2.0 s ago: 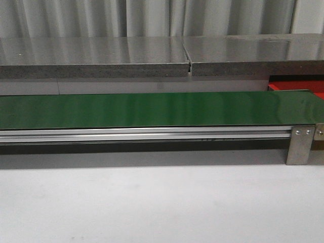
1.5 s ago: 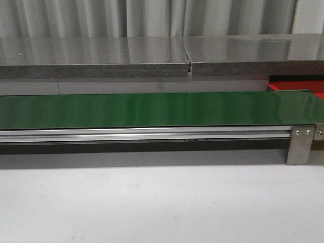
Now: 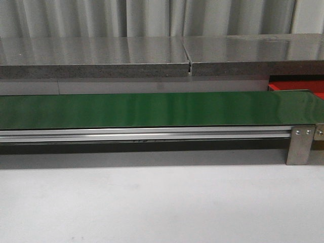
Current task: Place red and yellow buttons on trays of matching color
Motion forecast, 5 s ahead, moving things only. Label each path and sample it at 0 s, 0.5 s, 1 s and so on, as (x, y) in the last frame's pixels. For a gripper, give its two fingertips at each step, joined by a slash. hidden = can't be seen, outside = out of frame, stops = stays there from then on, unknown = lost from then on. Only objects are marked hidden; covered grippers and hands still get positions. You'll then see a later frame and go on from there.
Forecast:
red push button: hidden hidden hidden hidden hidden (4, 92) (15, 92) (28, 91) (42, 91) (58, 91) (74, 90)

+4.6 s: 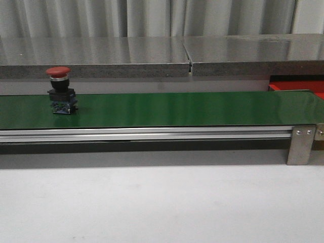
red push button: (62, 91) (77, 90) (92, 90) (107, 90) (121, 90) (136, 89) (150, 89) (165, 89) (180, 89) (196, 88) (211, 88)
yellow push button: hidden hidden hidden hidden hidden hidden hidden (4, 95) (13, 93) (28, 92) (43, 92)

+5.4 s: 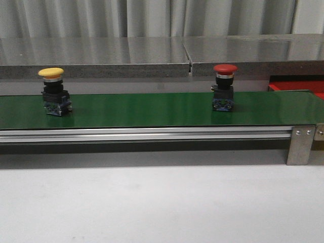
red push button: (224, 88) (240, 87) (256, 87) (272, 87) (287, 85) (313, 63) hidden hidden hidden hidden hidden
yellow push button: (55, 92) (72, 92) (87, 91) (102, 91) (117, 91) (132, 90) (148, 90) (164, 90) (181, 90) (197, 89) (211, 89)
robot's right gripper: outside outside outside (292, 71)/outside (276, 81)/(294, 78) (306, 48)/(323, 47) outside outside outside outside outside

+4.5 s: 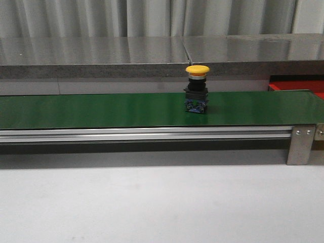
yellow push button: (197, 89) (211, 89) (228, 88) (245, 88) (264, 88) (283, 89) (311, 77) hidden hidden hidden hidden
robot's right gripper: outside outside outside (270, 75)/(294, 72) (246, 66)/(270, 64) (251, 91)/(268, 88) (284, 78)/(299, 77) outside outside outside outside

